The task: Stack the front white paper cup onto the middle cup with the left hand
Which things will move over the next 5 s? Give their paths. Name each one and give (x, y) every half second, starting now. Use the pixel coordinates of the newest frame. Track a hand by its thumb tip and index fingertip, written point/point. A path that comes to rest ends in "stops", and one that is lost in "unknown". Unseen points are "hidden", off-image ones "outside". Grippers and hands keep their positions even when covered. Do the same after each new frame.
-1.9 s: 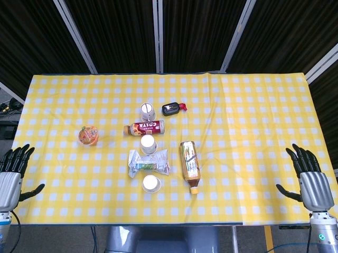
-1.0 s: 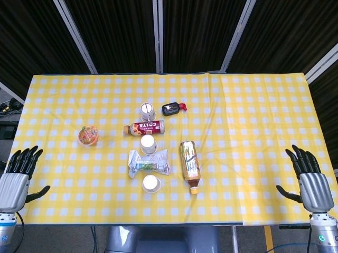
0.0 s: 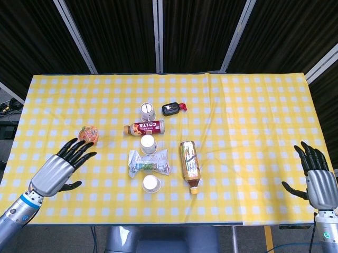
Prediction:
white paper cup: (152, 184) (152, 184) (152, 184) (152, 184) (152, 184) (149, 181) (143, 164) (140, 150) (144, 143) (146, 140) (148, 141)
left robot hand: (81, 182)/(96, 153) (105, 189)/(127, 169) (120, 189)/(142, 170) (132, 190)/(153, 171) (139, 189)/(158, 174) (138, 185)/(154, 171) (130, 168)/(145, 153) (128, 154)/(141, 139) (133, 147)/(145, 132) (136, 143)/(147, 128) (130, 141)/(146, 116)
right robot hand: (283, 182)/(295, 146) (289, 180)/(304, 144) (292, 179)/(309, 142) (295, 178)/(314, 141) (297, 178)/(316, 141) (297, 178)/(317, 141) (296, 178)/(316, 141) (298, 176)/(319, 140) (302, 175)/(324, 139) stops

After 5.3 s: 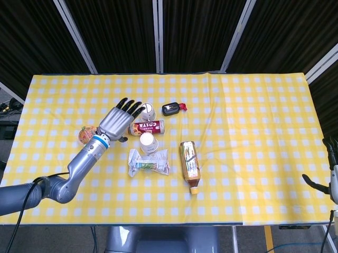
white paper cup with black line: (148, 112) (148, 112) (148, 112) (148, 112) (148, 112) (148, 113) (151, 114) (156, 117) (145, 133) (146, 137) (147, 139)
left robot hand: (127, 139)/(145, 108) (122, 123)/(134, 96) (130, 118)/(140, 94) (139, 117)/(149, 95) (142, 118)/(152, 98) (143, 118)/(151, 100) (146, 119)/(154, 102) (149, 121)/(158, 104) (136, 137)/(149, 121) (138, 140)/(151, 124) (139, 140)/(153, 124)

